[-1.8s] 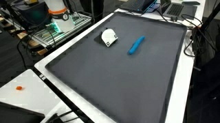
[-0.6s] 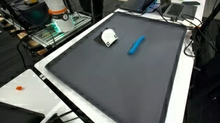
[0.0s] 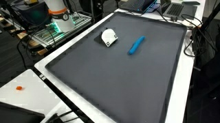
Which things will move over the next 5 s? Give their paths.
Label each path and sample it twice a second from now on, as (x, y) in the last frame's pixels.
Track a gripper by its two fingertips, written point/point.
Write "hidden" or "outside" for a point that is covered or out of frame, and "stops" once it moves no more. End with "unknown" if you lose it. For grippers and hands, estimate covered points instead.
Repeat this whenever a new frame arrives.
gripper: (104, 12)/(117, 8) (104, 20)/(117, 19) (105, 26)/(117, 25) (106, 29)/(119, 29) (106, 29)/(119, 29) (105, 29)/(117, 29) (105, 30)/(117, 30) (104, 32)/(117, 32) (108, 34)/(116, 34) (113, 35)/(114, 35) (114, 35)/(115, 35)

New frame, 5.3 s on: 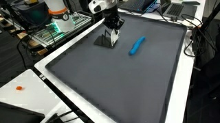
white dough scraper: (114, 37) (117, 25) (126, 18) (134, 12) (138, 16) (139, 16) (142, 19) (144, 27) (145, 31) (147, 34) (146, 35)
gripper: (116, 34)/(116, 34) (117, 23)/(118, 23) (126, 11)/(127, 11) (133, 11)/(133, 11) (136, 15)/(136, 14) (136, 14)/(136, 14) (140, 18)/(140, 17) (142, 26)/(142, 26) (143, 31)/(143, 30) (145, 33)/(145, 33) (144, 34)/(144, 34)

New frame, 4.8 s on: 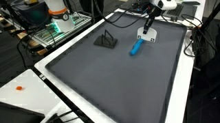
white dough scraper: (147, 35) (146, 36) (145, 36) (142, 35) (139, 34) (137, 32) (140, 29) (141, 30) (141, 32) (140, 35) (141, 36)
gripper: (145, 34)/(145, 33) (144, 35)/(144, 34) (143, 35)/(143, 35) (140, 34)/(140, 34) (137, 33)/(137, 33) (135, 31)/(136, 31) (137, 28)/(138, 28) (139, 29)/(139, 28) (138, 31)/(138, 31) (138, 34)/(138, 34) (139, 35)/(139, 35)

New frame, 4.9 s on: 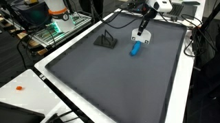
gripper: (139, 35)/(139, 35) (139, 37)/(139, 36) (139, 37)/(139, 36) (137, 36)/(137, 36) (136, 35)/(136, 35) (135, 34)/(135, 33) (137, 31)/(137, 30) (138, 32)/(138, 32) (138, 35)/(138, 35) (138, 37)/(139, 37) (138, 39)/(138, 38)

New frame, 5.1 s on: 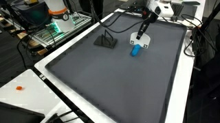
white dough scraper: (140, 40) (140, 41) (138, 41) (137, 40) (137, 39) (139, 36) (140, 38) (140, 40) (139, 43) (138, 44) (137, 45)
gripper: (138, 39)/(138, 39) (137, 40)/(137, 40) (137, 40)/(137, 40) (135, 39)/(135, 38) (134, 38)/(134, 38) (137, 35)/(137, 35) (138, 36)/(138, 36) (137, 39)/(137, 39) (136, 42)/(137, 42) (136, 43)/(136, 43) (135, 44)/(135, 44)

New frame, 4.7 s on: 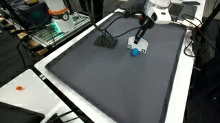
white dough scraper: (138, 45) (137, 45) (135, 43) (133, 40) (131, 33) (125, 30) (121, 32) (116, 33) (114, 36) (112, 38) (113, 38)
gripper: (135, 44)/(135, 43) (135, 44)/(135, 43) (132, 42)/(132, 42) (130, 39)/(131, 38) (130, 30)/(130, 29) (124, 27)/(124, 27) (119, 27)/(120, 27) (116, 30)/(117, 30) (114, 32)/(115, 32) (114, 34)/(114, 34) (114, 34)/(114, 34)

